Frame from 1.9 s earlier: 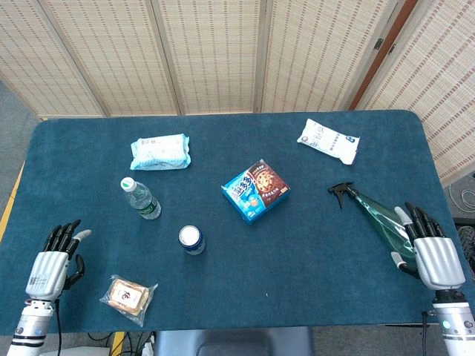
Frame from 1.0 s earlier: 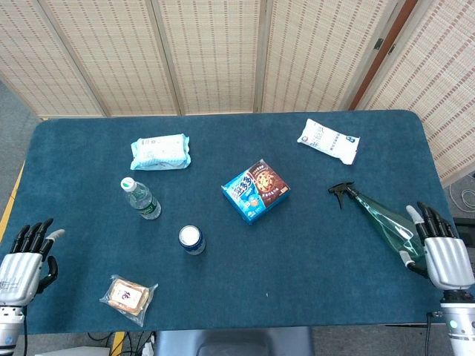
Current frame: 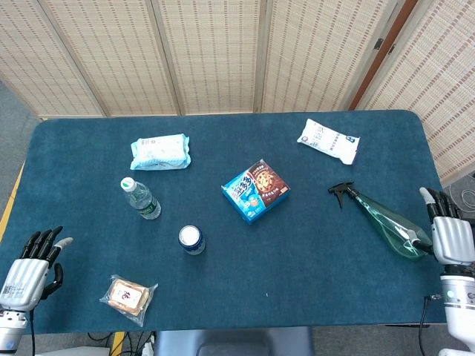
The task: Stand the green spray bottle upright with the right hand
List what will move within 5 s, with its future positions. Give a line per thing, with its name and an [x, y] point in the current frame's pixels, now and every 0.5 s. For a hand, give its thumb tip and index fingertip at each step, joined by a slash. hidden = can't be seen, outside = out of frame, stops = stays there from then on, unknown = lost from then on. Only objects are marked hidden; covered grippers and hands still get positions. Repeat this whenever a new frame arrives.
green spray bottle: [387, 225] [387, 225] [387, 225] [389, 222] [395, 217] [401, 210] stops
left robot hand: [57, 264]/[72, 240] [56, 265]/[70, 240] [59, 268]/[73, 243] [64, 271]/[78, 245] [71, 272]/[84, 246] [77, 269]/[91, 245] [77, 269]/[91, 245] [69, 275]/[84, 250] [62, 271]/[78, 246] stops
right robot hand: [410, 232]/[422, 189] [402, 237]/[411, 194] [402, 251]/[410, 211] [409, 254]/[417, 214] [423, 248]/[431, 208] [445, 227]/[458, 187] [438, 222]/[446, 181] [412, 222]/[410, 182] [400, 222]/[387, 184] [398, 226]/[385, 190] [388, 222]/[377, 188]

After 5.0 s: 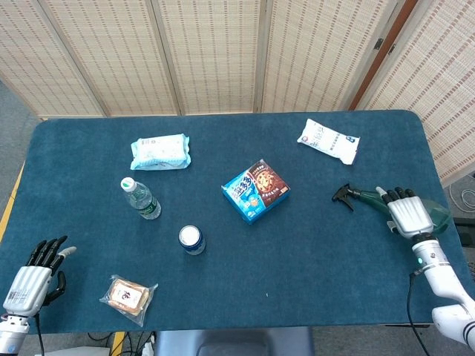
green spray bottle: [399, 209] [399, 209] [399, 209] [399, 209] [400, 211] [401, 215] [402, 217] [403, 215] [400, 209] [401, 204] [396, 198]
left robot hand: [60, 272]/[76, 248] [58, 271]/[73, 248] [56, 272]/[70, 250] [53, 274]/[66, 251] [52, 275]/[65, 252] [52, 276]/[65, 254] [51, 277]/[65, 254] [53, 275]/[67, 253] stops
right robot hand: [388, 222]/[377, 188] [386, 217]/[375, 182] [379, 216]/[367, 182] [370, 213]/[360, 182] [368, 213]/[360, 186] [369, 213]/[362, 189] [368, 213]/[363, 191] [369, 210]/[365, 188] [368, 203]/[364, 181] [370, 197]/[368, 174] [368, 193]/[366, 169]

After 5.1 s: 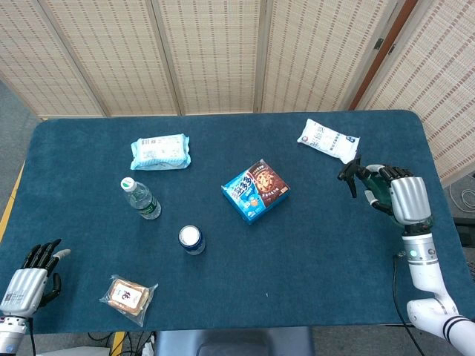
green spray bottle: [394, 197] [391, 197] [383, 202] [373, 209] [362, 218] [354, 225] [355, 233] [360, 242] [364, 244] stops
left robot hand: [56, 274]/[70, 251] [59, 276]/[72, 253] [59, 277]/[72, 255] [58, 279]/[73, 257] [58, 283]/[72, 260] [57, 287]/[72, 263] [59, 290]/[74, 266] [61, 291]/[77, 266] [65, 291]/[80, 267] stops
right robot hand: [367, 192]/[366, 168] [374, 191]/[377, 167] [373, 195]/[380, 169] [373, 202]/[385, 177] [366, 214]/[382, 191] [360, 223]/[374, 200] [360, 235]/[375, 211] [366, 248]/[374, 223] [370, 251]/[378, 228] [372, 248]/[379, 226] [373, 247]/[380, 225]

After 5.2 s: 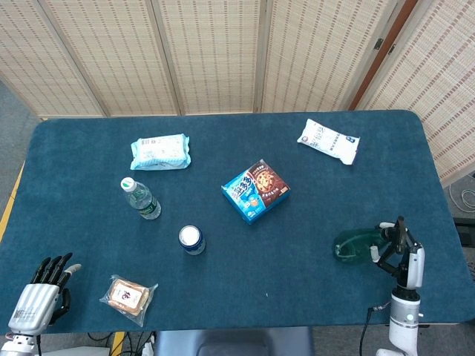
left robot hand: [66, 289]/[81, 266] [65, 290]/[80, 266] [66, 290]/[81, 266] [66, 290]/[81, 266] [66, 290]/[81, 266] [66, 290]/[81, 267] [68, 290]/[83, 266] [72, 285]/[87, 262] [71, 271]/[86, 248] [72, 251]/[86, 229] [73, 238]/[86, 217]
right robot hand: [373, 248]/[381, 225] [372, 248]/[380, 226] [375, 250]/[384, 227] [376, 250]/[388, 225] [375, 251]/[391, 222] [375, 252]/[392, 223] [379, 254]/[397, 224] [392, 257]/[409, 227] [414, 265]/[423, 233] [438, 269]/[443, 236] [442, 266]/[445, 231]

